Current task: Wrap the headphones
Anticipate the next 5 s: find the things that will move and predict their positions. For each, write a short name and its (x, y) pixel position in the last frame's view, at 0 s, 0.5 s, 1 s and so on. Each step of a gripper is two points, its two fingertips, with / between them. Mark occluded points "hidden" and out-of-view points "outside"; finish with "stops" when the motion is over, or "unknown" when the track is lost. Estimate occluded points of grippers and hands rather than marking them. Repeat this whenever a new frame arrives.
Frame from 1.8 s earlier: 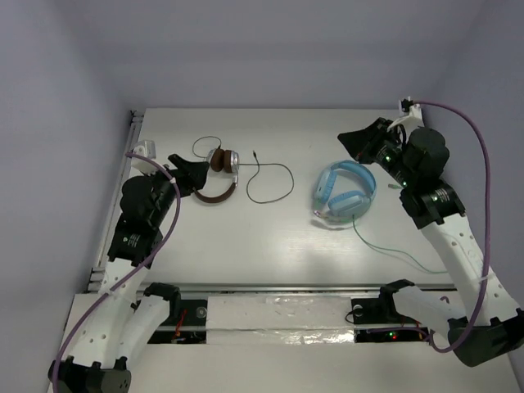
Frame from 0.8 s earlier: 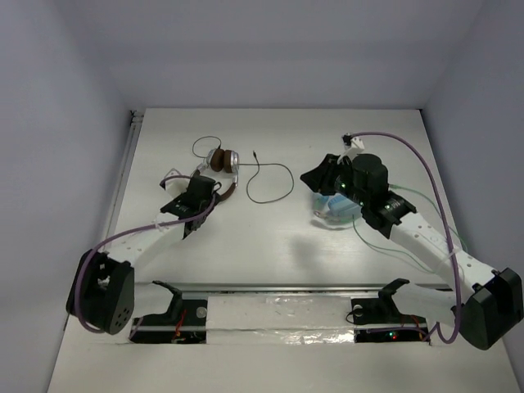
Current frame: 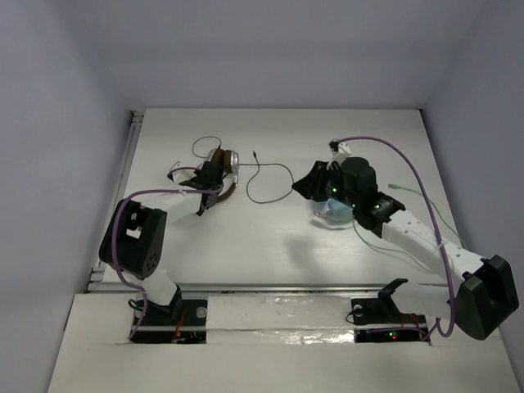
brown and silver headphones with black cable: (219, 173) (219, 173) (232, 177) (241, 161) (244, 144) (251, 141) (252, 139) (248, 138) (250, 154) (264, 159) (270, 151)
robot's left gripper: (199, 205)/(209, 192) (198, 203)/(207, 194) (206, 199)/(208, 197) (205, 186)/(207, 185) (204, 142)/(206, 141) (214, 139)/(217, 138) (215, 136)/(218, 135) (216, 136)/(218, 136) (220, 148)/(221, 148) (243, 173)/(244, 172) (258, 151)/(259, 151)
robot's right gripper: (292, 185)/(296, 185) (291, 186)/(296, 185) (292, 185)/(296, 185) (290, 189)/(290, 189) (280, 174)/(292, 168) (272, 174)/(285, 167) (279, 159)/(293, 151) (284, 144)/(284, 144) (270, 104)/(270, 104) (266, 96)/(266, 96) (258, 155)/(262, 152)

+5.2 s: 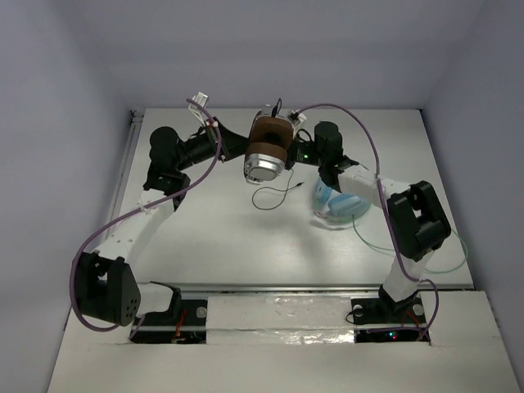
brown and silver headphones with black cable: (269, 146) (265, 121) (240, 108) (209, 98) (213, 129) (237, 159) (257, 193) (260, 200) (261, 190) (265, 169) (261, 145)
robot's left gripper: (259, 142)/(259, 142) (247, 118)/(248, 118) (219, 106)/(220, 105) (177, 122)/(178, 120) (175, 145)/(178, 143) (197, 164)/(200, 163) (222, 180)/(225, 181) (223, 183)/(226, 184) (229, 176)/(232, 177) (233, 152)/(236, 153) (226, 127)/(229, 128)
robot's right gripper: (257, 162)/(262, 158) (260, 182)/(267, 178) (267, 187)/(267, 187) (263, 205)/(263, 205) (263, 209)/(263, 209) (269, 185)/(269, 185) (289, 171)/(289, 171) (302, 167)/(302, 167) (296, 165)/(296, 165) (269, 170)/(272, 168) (258, 182)/(262, 180)

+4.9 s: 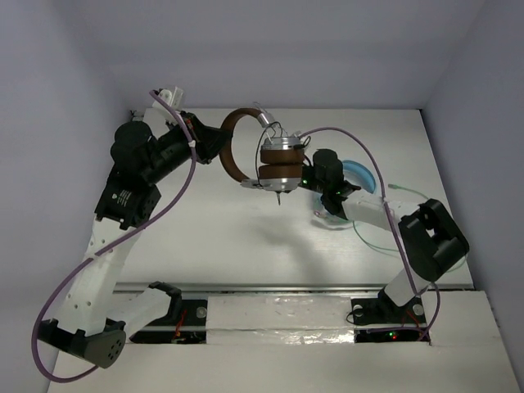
brown and silver headphones with black cable: (264, 151) (253, 122) (243, 124) (247, 163) (261, 206) (269, 217) (265, 199) (270, 171) (271, 160) stops
robot's left gripper: (229, 131)/(231, 132) (215, 115)/(218, 115) (193, 123)/(196, 122) (205, 163)/(208, 163) (229, 197)/(232, 198) (237, 199)/(240, 200) (237, 185)/(239, 186) (239, 153)/(241, 154) (240, 145)/(243, 146) stops
robot's right gripper: (259, 181)/(262, 178) (261, 192)/(261, 192) (261, 220)/(261, 220) (274, 200)/(274, 200) (288, 193)/(288, 193) (296, 181)/(300, 179) (282, 184)/(296, 178) (274, 185)/(284, 177) (293, 170)/(293, 170) (288, 176)/(300, 168) (277, 185)/(284, 179)

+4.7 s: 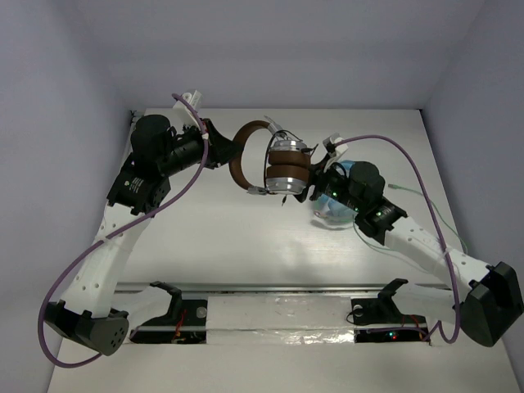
brown and silver headphones with black cable: (272, 160) (272, 156) (272, 151) (262, 130) (260, 150) (273, 179) (281, 192) (290, 197) (294, 206) (284, 200) (269, 174)
robot's left gripper: (241, 146)/(243, 146) (241, 145)/(243, 145) (240, 139)/(242, 140) (221, 123)/(224, 122) (220, 152)/(223, 151) (236, 185)/(238, 184) (250, 196)/(253, 196) (257, 199)/(260, 199) (258, 207)/(261, 206) (254, 208)/(257, 208) (222, 175)/(224, 174)
robot's right gripper: (282, 181)/(293, 172) (279, 190)/(283, 186) (277, 186)/(277, 186) (275, 211)/(275, 211) (268, 215)/(268, 215) (260, 185)/(260, 185) (268, 168)/(268, 168) (279, 163)/(279, 163) (271, 154)/(276, 160) (267, 140)/(274, 145) (292, 128)/(307, 132)

